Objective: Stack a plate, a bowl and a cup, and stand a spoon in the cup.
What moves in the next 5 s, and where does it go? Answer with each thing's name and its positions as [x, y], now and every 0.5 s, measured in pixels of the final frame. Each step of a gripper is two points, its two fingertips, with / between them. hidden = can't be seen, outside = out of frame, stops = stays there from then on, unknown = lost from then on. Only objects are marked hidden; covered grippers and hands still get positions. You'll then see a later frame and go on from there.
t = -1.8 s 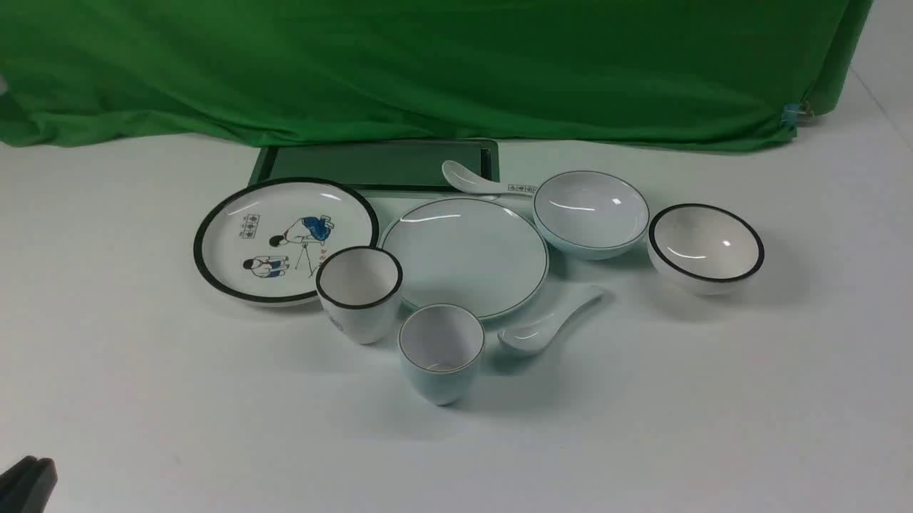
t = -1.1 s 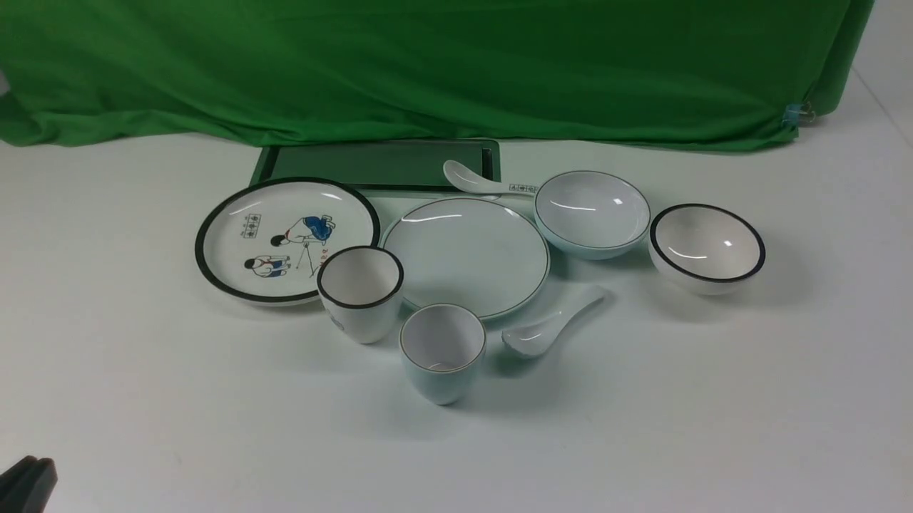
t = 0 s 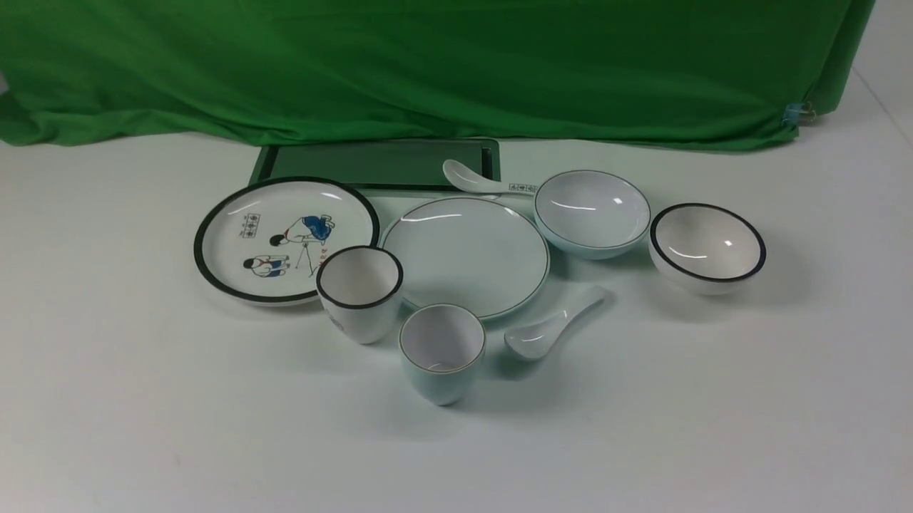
pale blue bowl: [591, 215] [591, 215] [591, 215] [591, 215] [584, 208] [546, 187] [496, 216] [447, 245] stops
pale blue cup: [442, 353] [442, 353] [442, 353] [442, 353] [442, 353] [443, 353] [447, 352] [451, 351] [452, 288] [452, 225] [452, 229]
robot's left gripper: outside outside [220, 230]/[223, 230] [424, 340]/[427, 341] [399, 317]/[424, 327] [396, 282]/[449, 301] [403, 313]/[448, 332] [426, 328]/[430, 330] [417, 186]/[421, 187] [424, 211]/[443, 217] [334, 75]/[391, 97]
robot's right gripper: outside outside [797, 248]/[803, 246] [634, 173]/[670, 158] [624, 208]/[636, 204] [566, 165]/[572, 163] [489, 207]/[498, 203] [510, 170]/[531, 163] [596, 99]/[618, 95] [594, 126]/[617, 124] [581, 240]/[631, 231]

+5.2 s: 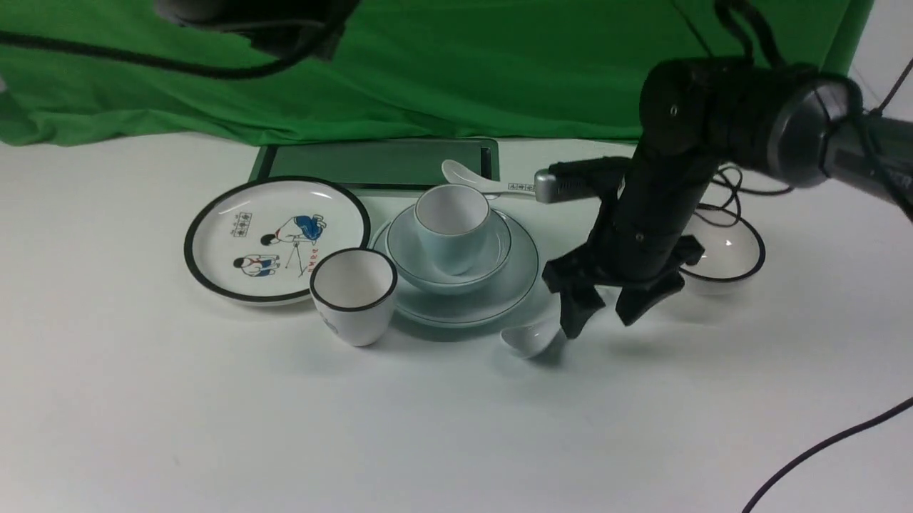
plain pale ceramic spoon: [552, 323] [552, 323] [585, 356] [460, 176] [439, 177] [436, 194] stops
robot's left gripper: [275, 27]/[327, 45] [105, 293]/[130, 306] [90, 437]/[113, 452] [138, 395]/[162, 408] [147, 390]/[166, 399] [83, 360]/[83, 360] [35, 350]/[35, 350] stops
robot's right gripper: [569, 323]/[619, 311] [546, 295]/[597, 295] [566, 321]/[577, 319] [455, 150]/[462, 146] [406, 121]/[413, 114] [439, 116]/[445, 107] [802, 70]/[803, 69] [853, 408]/[855, 406] [815, 505]/[821, 499] outside outside

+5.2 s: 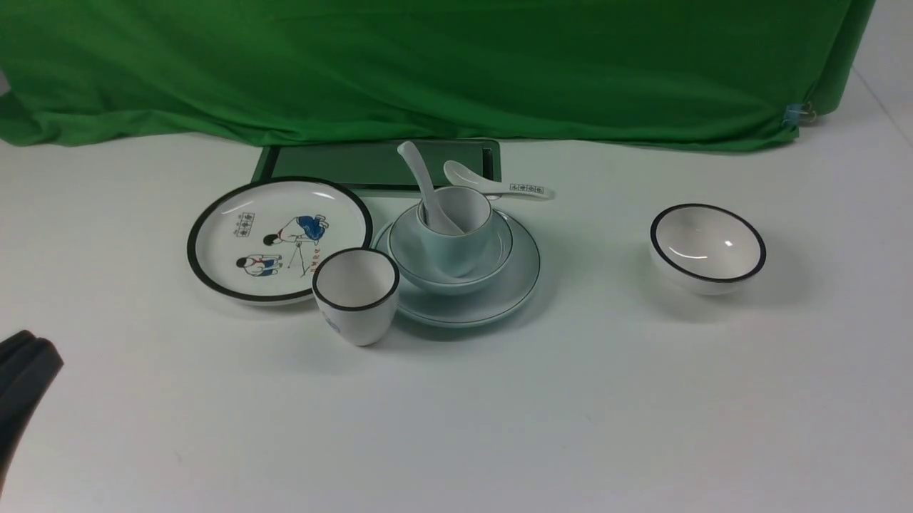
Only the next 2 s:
robot's left gripper: [36, 349]/[37, 350] [38, 353]/[39, 354] [62, 466]/[63, 466] [69, 477]/[70, 477] [69, 477]/[70, 477]

